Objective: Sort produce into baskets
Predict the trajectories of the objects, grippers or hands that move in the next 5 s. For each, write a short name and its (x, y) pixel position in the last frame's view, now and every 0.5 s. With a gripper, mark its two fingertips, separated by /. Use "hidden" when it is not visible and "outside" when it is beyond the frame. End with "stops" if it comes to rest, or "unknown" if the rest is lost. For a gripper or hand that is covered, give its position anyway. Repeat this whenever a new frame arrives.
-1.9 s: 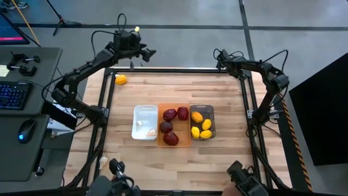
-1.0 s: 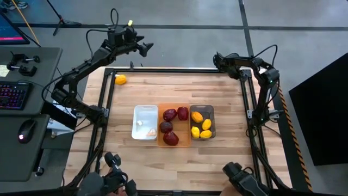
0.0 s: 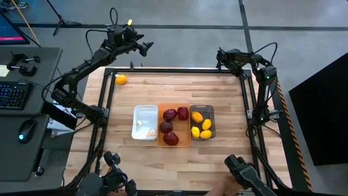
small white garlic: hidden hidden hidden (227, 79) (224, 87) (221, 91) (222, 94) hidden (224, 104) stops
robot's left gripper: (144, 36)/(153, 42) (144, 35)/(153, 43) (144, 36)/(153, 42) (144, 36)/(153, 42) (144, 36)/(153, 42) (144, 36)/(153, 42) (144, 36)/(153, 42) (144, 36)/(153, 42) (149, 39)/(156, 43) (173, 69)/(178, 73) (167, 71)/(169, 79)
robot's right gripper: (239, 76)/(239, 76) (236, 69)/(236, 69) (232, 69)/(232, 69) (229, 73)/(229, 73) (226, 77)/(226, 77) (222, 84)/(222, 84) (221, 91)/(221, 91) (220, 99)/(220, 99) (221, 97)/(221, 97) (222, 97)/(222, 97) (222, 102)/(222, 102)

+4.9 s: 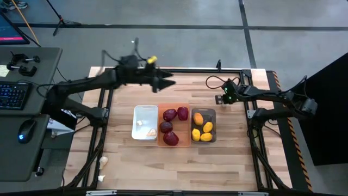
small white garlic: (224, 105) (224, 107) (224, 108) (224, 108) (224, 108) hidden hidden hidden (192, 99) (173, 108) hidden
robot's left gripper: (173, 75)/(176, 82) (145, 69)/(149, 79) (148, 85)/(148, 93) (150, 88)/(150, 94) (148, 83)/(150, 87) (148, 83)/(150, 86) (148, 83)/(150, 86) (148, 83)/(150, 86) (147, 82)/(149, 85) (147, 82)/(149, 84) (142, 96)/(146, 99)
robot's right gripper: (222, 100)/(222, 100) (221, 102)/(221, 102) (220, 91)/(220, 91) (227, 104)/(232, 105) (222, 102)/(230, 105) (221, 107)/(229, 109) (223, 108)/(228, 109) (227, 102)/(228, 102) (194, 95)/(195, 95) (172, 112)/(173, 111) (150, 122)/(151, 119)

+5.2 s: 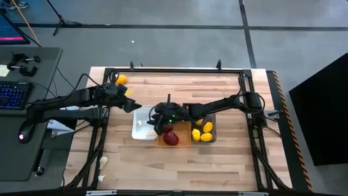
beige garlic bulb: (103, 162) (103, 162) (103, 162) (103, 162) (103, 162) hidden hidden hidden hidden hidden (143, 127)
robot's left gripper: (135, 101)/(141, 106) (127, 107)/(134, 114) (114, 134)/(121, 144) (101, 154)/(109, 166) (104, 155)/(107, 169) (103, 154)/(105, 169) (101, 153)/(101, 168) (103, 157)/(103, 170) (113, 158)/(114, 161) (133, 129)/(134, 133) (143, 115)/(144, 122)
robot's right gripper: (148, 121)/(149, 118) (146, 114)/(149, 108) (160, 106)/(163, 97) (164, 96)/(167, 87) (166, 97)/(169, 88) (167, 98)/(170, 89) (169, 99)/(172, 90) (170, 101)/(173, 92) (175, 98)/(178, 89) (183, 90)/(188, 80) (186, 90)/(192, 80)

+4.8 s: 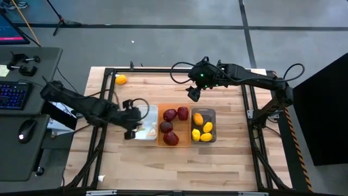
beige garlic bulb: (139, 128) (148, 125) (151, 121) (153, 117) stops
robot's left gripper: (141, 119)/(141, 123) (143, 116)/(144, 125) (133, 114)/(133, 125) (122, 131)/(123, 141) (112, 155)/(114, 165) (106, 164)/(106, 175) (102, 171)/(102, 182) (99, 173)/(98, 184) (100, 176)/(99, 182) (116, 168)/(115, 172) (138, 112)/(141, 115)
robot's right gripper: (187, 89)/(192, 80) (186, 90)/(192, 80) (196, 90)/(204, 81) (209, 103)/(217, 94) (216, 119)/(223, 110) (205, 136)/(211, 127) (202, 135)/(207, 125) (202, 134)/(207, 125) (202, 133)/(207, 124) (202, 131)/(207, 122) (200, 127)/(205, 119)

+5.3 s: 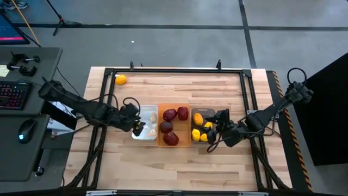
golden yellow fruit: (121, 79) hidden hidden (121, 79) (121, 79) (121, 79) (121, 79) (129, 73) (155, 73) (193, 94) (206, 115)
robot's left gripper: (141, 118)/(145, 123) (132, 98)/(139, 103) (121, 83)/(128, 87) (125, 83)/(132, 86) (123, 68)/(133, 73) (118, 74)/(128, 79) (118, 76)/(127, 82) (122, 80)/(126, 83) (152, 61)/(157, 65) (201, 98)/(203, 104) (206, 113)/(208, 118)
robot's right gripper: (199, 126)/(205, 119) (195, 117)/(201, 112) (193, 101)/(201, 98) (196, 91)/(202, 84) (198, 83)/(204, 78) (197, 82)/(203, 77) (196, 84)/(202, 79) (196, 84)/(202, 80) (205, 74)/(210, 69) (214, 71)/(219, 65) (214, 75)/(219, 69)

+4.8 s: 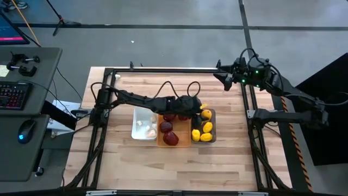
robot's left gripper: (205, 112)/(208, 118) (205, 115)/(208, 122) (183, 107)/(184, 119) (137, 97)/(145, 104) (120, 75)/(130, 75) (123, 72)/(123, 72) (119, 70)/(119, 70) (119, 73)/(119, 73) (117, 75)/(117, 75) (123, 79)/(123, 79) (120, 77)/(120, 77)
robot's right gripper: (214, 74)/(219, 67) (214, 73)/(219, 68) (213, 75)/(217, 71) (210, 76)/(215, 71) (207, 75)/(213, 69) (204, 75)/(210, 70) (204, 75)/(211, 71) (204, 77)/(210, 72) (205, 79)/(211, 74) (205, 83)/(211, 77) (205, 82)/(211, 77)

